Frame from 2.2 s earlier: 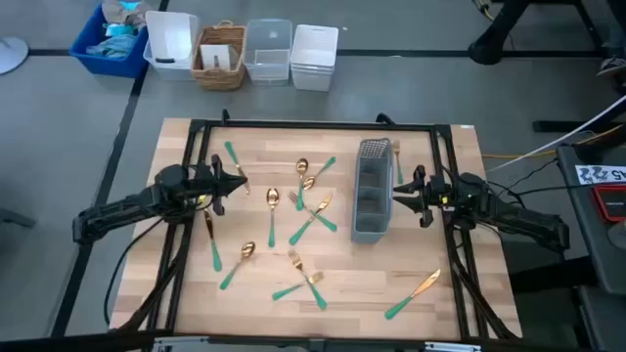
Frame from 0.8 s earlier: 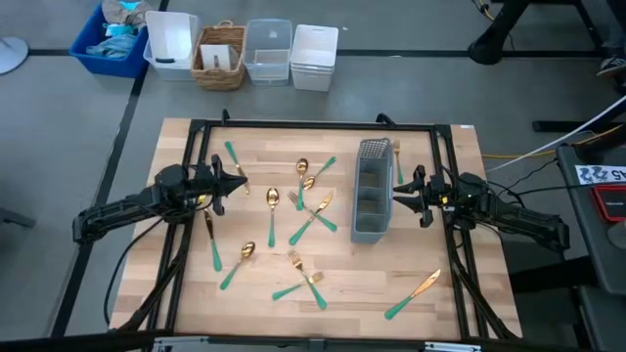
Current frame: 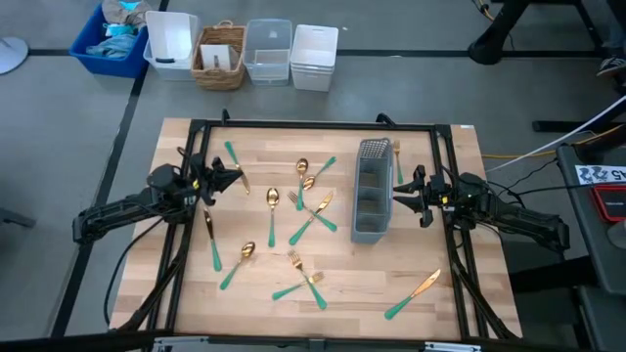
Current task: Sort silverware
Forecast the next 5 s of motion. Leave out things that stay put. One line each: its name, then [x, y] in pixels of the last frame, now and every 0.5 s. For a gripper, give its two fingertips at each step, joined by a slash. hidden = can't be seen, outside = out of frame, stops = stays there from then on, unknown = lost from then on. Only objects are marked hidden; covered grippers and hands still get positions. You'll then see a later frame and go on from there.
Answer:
robot's left gripper: [244, 174]/[244, 174] [236, 165]/[236, 166] [253, 178]/[253, 178] [283, 185]/[283, 185] [293, 217]/[293, 217] [272, 212]/[272, 212] [273, 212]/[273, 212] [271, 208]/[274, 210] [269, 210]/[275, 213] [272, 212]/[273, 212] [288, 213]/[288, 213]
robot's right gripper: [393, 197]/[392, 190] [394, 180]/[396, 174] [410, 162]/[413, 157] stops

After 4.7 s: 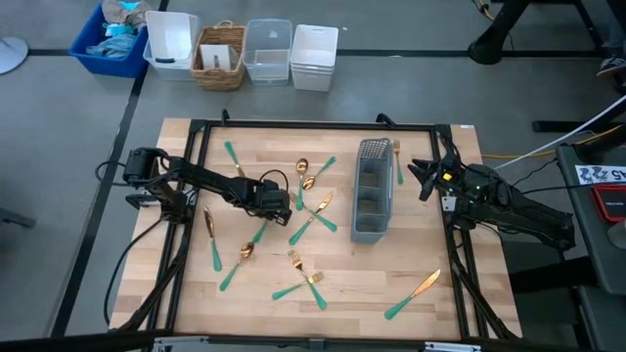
gold spoon with green handle: [269, 216] [294, 217] [324, 172] [354, 137] [370, 137] [374, 147] [376, 156] [376, 160] stops
robot's left gripper: [274, 212]/[274, 212] [301, 212]/[301, 212] [333, 164]/[333, 164] [359, 124]/[360, 125] [376, 128]/[376, 129] [375, 139]/[375, 140] [375, 141]/[377, 146] [379, 147]/[382, 153] [349, 159]/[351, 165] [316, 170]/[319, 176] [289, 183]/[293, 189]
robot's right gripper: [408, 165]/[412, 160] [409, 165]/[413, 160] [409, 165]/[413, 160] [410, 162]/[415, 158] [411, 162]/[416, 158] [412, 162]/[417, 158] [412, 162]/[417, 158] [408, 161]/[413, 158] [414, 150]/[421, 147] [409, 156]/[415, 154] [400, 155]/[405, 153]

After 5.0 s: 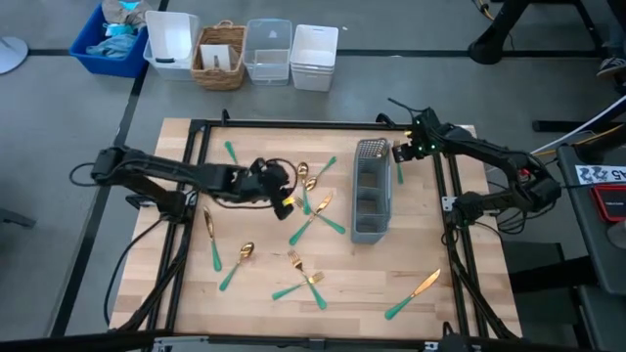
robot's left gripper: [289, 183]/[293, 189] [292, 191]/[295, 196] [292, 191]/[295, 196] [292, 193]/[295, 198] stops
robot's right gripper: [400, 155]/[405, 153] [396, 158]/[402, 157] [396, 158]/[403, 157] [396, 160]/[402, 158] [395, 160]/[402, 159] [395, 161]/[396, 161] stops

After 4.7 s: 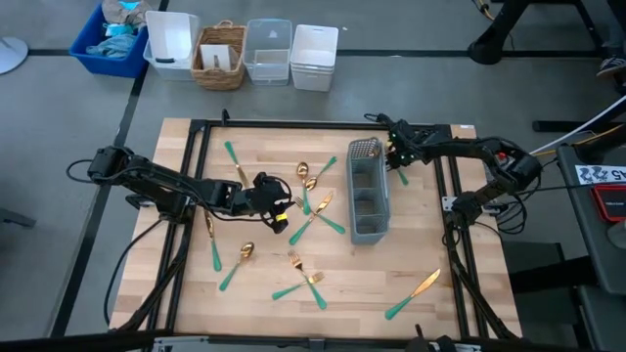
gold fork with green handle: [396, 164] [396, 165] [395, 165] [398, 160] [402, 151] [406, 142] [402, 145] [398, 147] [387, 152] [369, 159] [362, 161]
robot's left gripper: [292, 196]/[295, 202] [292, 196]/[295, 202] [292, 196]/[295, 202] [292, 196]/[295, 202] [293, 196]/[295, 202] [299, 194]/[302, 199] [304, 191]/[307, 197] [312, 187]/[314, 193] [332, 167]/[335, 172] [351, 160]/[356, 170] [351, 155]/[357, 164]
robot's right gripper: [391, 161]/[397, 159] [391, 162]/[392, 161] [392, 162]/[392, 162] [394, 161]/[395, 161] [396, 150]/[396, 150] [404, 135]/[404, 135] [400, 137]/[400, 137] [401, 141]/[401, 141] [383, 149]/[383, 148] [368, 158]/[368, 158] [366, 156]/[366, 156]

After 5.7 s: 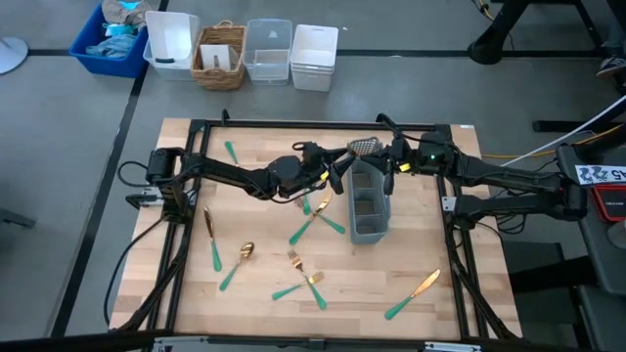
gold fork with green handle: [359, 161] [359, 161] [357, 161] [350, 170] [325, 174] [313, 164] [310, 167] [310, 167] [310, 165] [314, 163] [329, 160]
robot's left gripper: [349, 150]/[355, 157] [349, 149]/[355, 156] [355, 152]/[358, 155] [358, 171]/[359, 172] [339, 170]/[341, 177] [329, 167]/[330, 174] [329, 173]/[331, 182] [331, 169]/[332, 178] [331, 171]/[331, 172] [337, 168]/[337, 168] [343, 148]/[343, 148]
robot's right gripper: [362, 157]/[362, 157] [362, 159]/[362, 159] [362, 160]/[362, 159] [364, 160]/[364, 160] [367, 159]/[368, 158] [370, 159]/[371, 157] [381, 156]/[383, 148] [403, 154]/[405, 145] [407, 156]/[409, 146] [407, 158]/[408, 149] [406, 164]/[408, 155]

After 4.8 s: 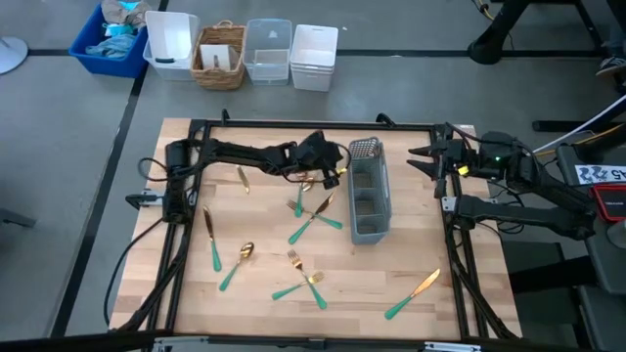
gold fork with green handle: [319, 161] [345, 158] [360, 181] [363, 188] stops
gold spoon with green handle: [317, 175] [317, 175] [317, 175] [317, 175] [317, 175] [317, 175] [317, 175] [318, 176] [323, 182] stops
gold fork with green handle: [315, 215] [315, 215] [315, 215] [315, 215] [315, 215] [315, 215] [315, 215] [312, 214] [303, 208] stops
robot's left gripper: [343, 156]/[343, 156] [354, 157]/[354, 157] [365, 175]/[365, 175] [363, 171]/[365, 176] [324, 179]/[327, 186] [301, 200]/[306, 205] [299, 188]/[305, 192] [298, 189]/[303, 192] [300, 191]/[300, 192] [307, 193]/[307, 193] [324, 181]/[324, 181]
robot's right gripper: [406, 161]/[408, 152] [406, 165]/[407, 156] [403, 172]/[404, 163] [402, 180]/[402, 172] [402, 181]/[402, 172] [401, 181]/[401, 172] [395, 182]/[395, 174] stops

